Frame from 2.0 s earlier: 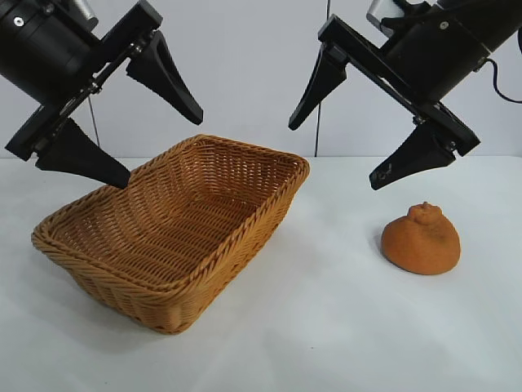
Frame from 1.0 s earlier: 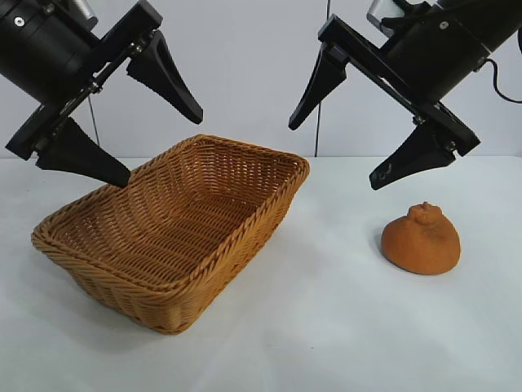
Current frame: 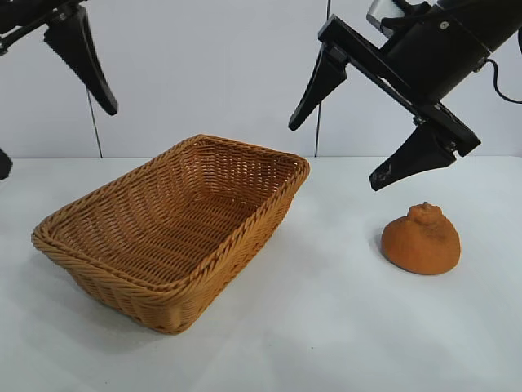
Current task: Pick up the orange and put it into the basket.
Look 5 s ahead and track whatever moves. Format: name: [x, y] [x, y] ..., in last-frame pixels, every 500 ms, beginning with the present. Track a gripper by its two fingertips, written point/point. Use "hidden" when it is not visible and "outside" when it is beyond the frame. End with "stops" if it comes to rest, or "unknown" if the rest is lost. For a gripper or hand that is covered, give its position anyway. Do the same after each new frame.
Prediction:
brown wicker basket: [171, 232] [171, 232] [171, 232] [176, 232] [184, 233] [195, 220] [204, 208] [219, 222] [223, 243] stops
robot's left gripper: [24, 167]/[94, 129] [11, 251]/[91, 205] [60, 265]/[123, 216] [77, 324]/[133, 279] [102, 310]/[119, 297] [104, 260]/[111, 255] [88, 215]/[95, 212] [99, 232]/[106, 230] [110, 255]/[117, 252] [97, 257]/[138, 244] [68, 209]/[118, 198]

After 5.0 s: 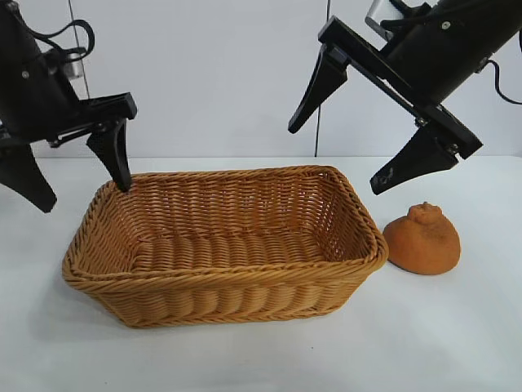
robot's left gripper: [68, 209]/[118, 198] outside/[26, 174] outside outside outside stops
robot's right gripper: [307, 149]/[358, 185] [307, 149]/[358, 185] [307, 148]/[357, 184] [307, 148]/[357, 185] [307, 148]/[357, 184] [307, 147]/[357, 183] [307, 147]/[357, 183] [307, 145]/[357, 181] [308, 146]/[358, 181] [340, 153]/[395, 176] [430, 158]/[491, 169]

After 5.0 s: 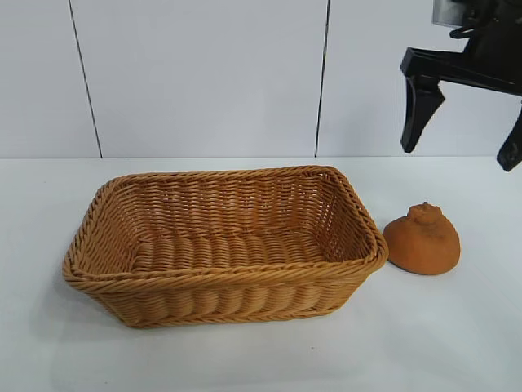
soft toy orange: [421, 240] [421, 240] [421, 240] [421, 240] [423, 241] [432, 211] [427, 159] [327, 156] [236, 182] [239, 223] [247, 241]
robot's right gripper: [424, 159]/[485, 169] [438, 151]/[497, 165] [411, 210]/[465, 225] [404, 230]/[455, 245] [399, 245]/[442, 260] [423, 212]/[428, 214] [427, 159]/[432, 161] [307, 156]/[312, 157] [231, 184]/[236, 186] [224, 223]/[246, 228] [214, 225]/[267, 234]

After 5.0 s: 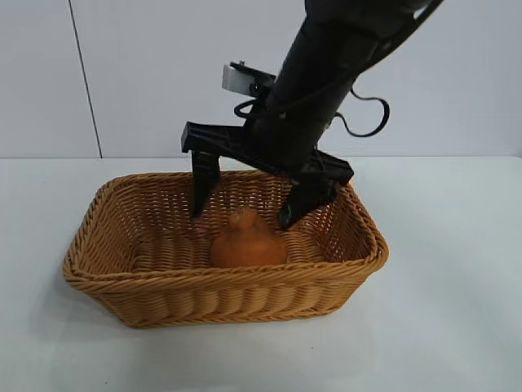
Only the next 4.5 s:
robot's right gripper: [215, 221]/[268, 229] [276, 161]/[329, 155] [371, 141]/[424, 140] [447, 140]/[502, 141] [506, 188]/outside outside outside stops

